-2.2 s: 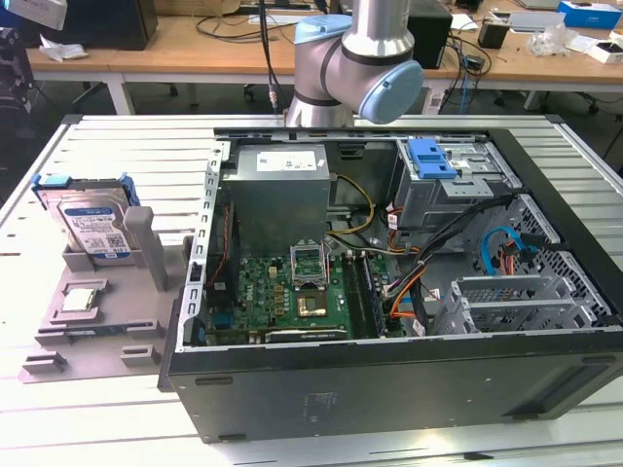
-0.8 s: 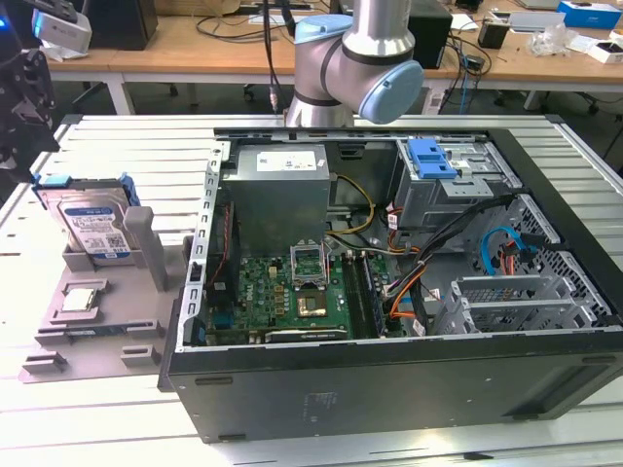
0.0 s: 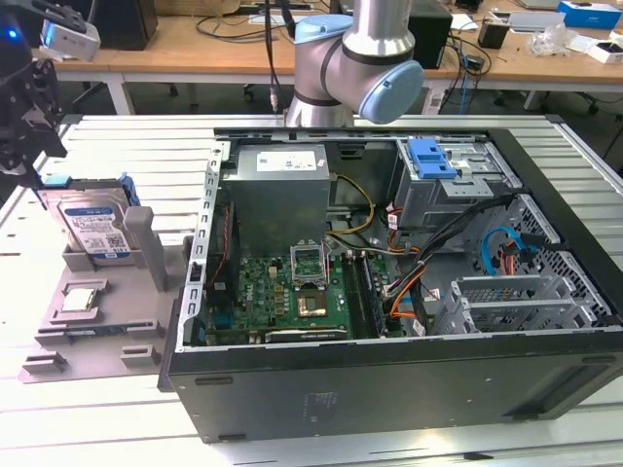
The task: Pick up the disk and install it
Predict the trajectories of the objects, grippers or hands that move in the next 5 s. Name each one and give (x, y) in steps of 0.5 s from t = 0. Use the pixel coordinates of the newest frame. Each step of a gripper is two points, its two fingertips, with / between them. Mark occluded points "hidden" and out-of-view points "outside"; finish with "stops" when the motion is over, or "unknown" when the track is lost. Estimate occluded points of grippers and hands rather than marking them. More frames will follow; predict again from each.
black two-finger gripper: (36, 188)/(61, 156) (41, 194)/(66, 162) (47, 200)/(71, 168) (51, 201)/(73, 170) (56, 201)/(75, 171) (60, 206)/(77, 176) (64, 211)/(80, 183) (68, 216)/(82, 189) (71, 218)/(83, 194) (72, 217)/(82, 196) (73, 216)/(81, 199)

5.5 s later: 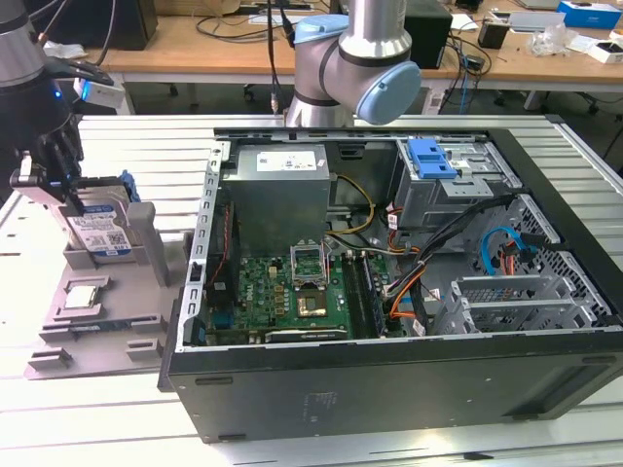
hard disk in blue caddy: (97, 219) (97, 219) (97, 218) (96, 216) (92, 209) (90, 204) (87, 199) (84, 193) (81, 186) (78, 179) (75, 172)
black two-finger gripper: (74, 215)/(80, 201) (73, 215)/(79, 201) (73, 214)/(79, 201) (71, 213)/(78, 199) (67, 205)/(74, 192) (64, 201)/(71, 187) (61, 195)/(68, 181) (56, 188)/(63, 174) (53, 180)/(60, 167) (49, 172)/(56, 159) (45, 165)/(52, 152)

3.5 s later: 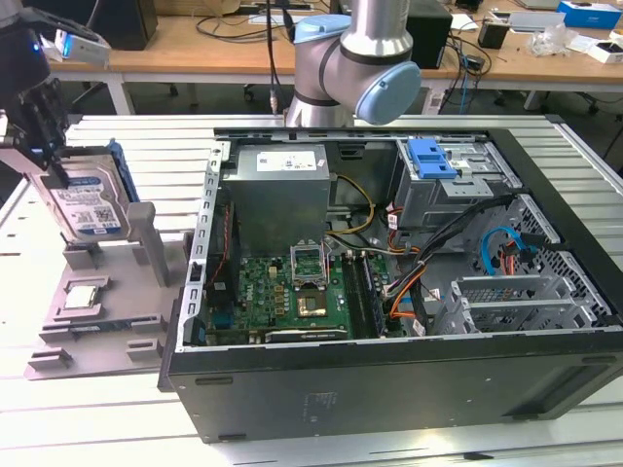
hard disk in blue caddy: (84, 193) (81, 186) (78, 179) (75, 172) (72, 166) (68, 157) (64, 146) (57, 131) (53, 121) (47, 105) (41, 91)
black two-finger gripper: (56, 188)/(63, 174) (53, 180)/(60, 167) (49, 172)/(56, 159) (45, 165)/(52, 152) (41, 157)/(48, 145) (35, 148)/(43, 136) (29, 136)/(37, 124) (21, 121)/(29, 109) (14, 109)/(22, 97) (6, 92)/(14, 81) (0, 77)/(8, 67)

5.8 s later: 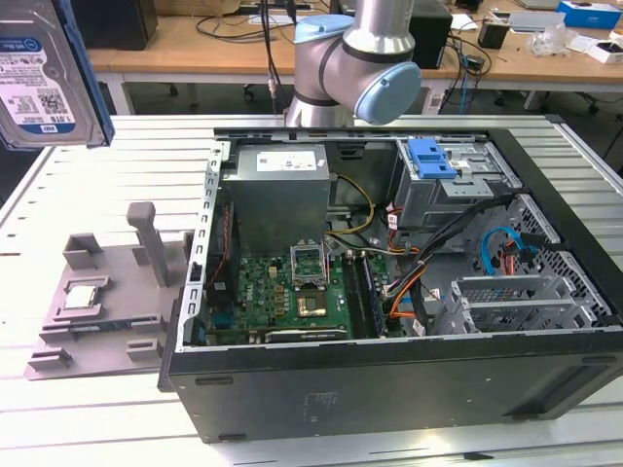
hard disk in blue caddy: (32, 70) (30, 64) (31, 60) (38, 60) (52, 61) (70, 61) (90, 61) (109, 61) (125, 62) (140, 62) (158, 62)
black two-finger gripper: outside outside outside outside outside (24, 43)/(33, 35) (46, 43)/(53, 35) (69, 43)/(75, 35) (87, 44)/(93, 35) (103, 44)/(109, 35) (123, 44)/(128, 36)

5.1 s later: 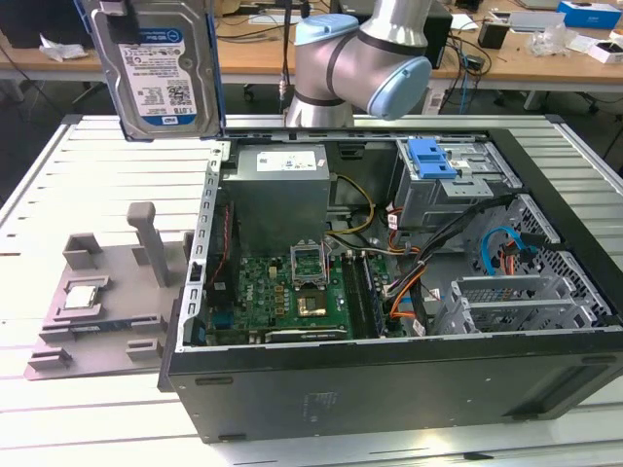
hard disk in blue caddy: (162, 62) (172, 62) (184, 63) (199, 63) (209, 63) (225, 63) (241, 63) (257, 64) (273, 64) (290, 64) (306, 64)
black two-finger gripper: (128, 44)/(132, 36) (140, 44)/(144, 36) (152, 44)/(156, 36) (169, 45)/(173, 36) (181, 45)/(184, 36) (197, 45)/(200, 37) (214, 45)/(217, 37) (232, 45)/(235, 37) (251, 45)/(252, 37) (269, 46)/(270, 37) (287, 46)/(288, 37)

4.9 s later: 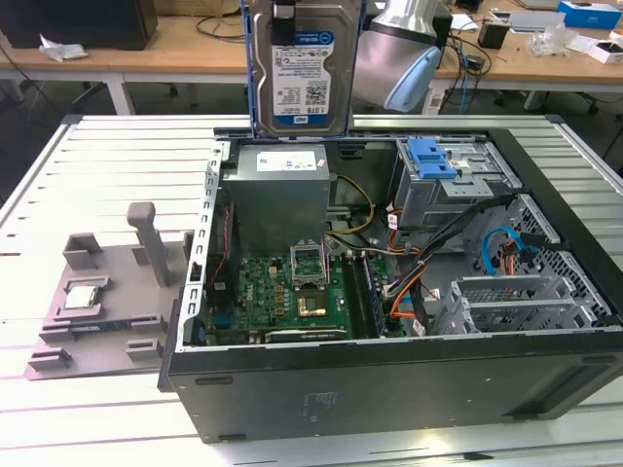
hard disk in blue caddy: (303, 64) (319, 64) (334, 64) (343, 64) (352, 65) (359, 66) (362, 71) (366, 77) (368, 83) (371, 89) (373, 92)
black two-finger gripper: (283, 46)/(284, 37) (301, 46)/(301, 37) (317, 46)/(317, 38) (328, 46)/(327, 38) (337, 47)/(336, 39) (346, 48)/(345, 40) (349, 54)/(348, 45) (350, 59)/(349, 51) (352, 65)/(351, 56) (355, 71)/(354, 61) (356, 75)/(355, 65)

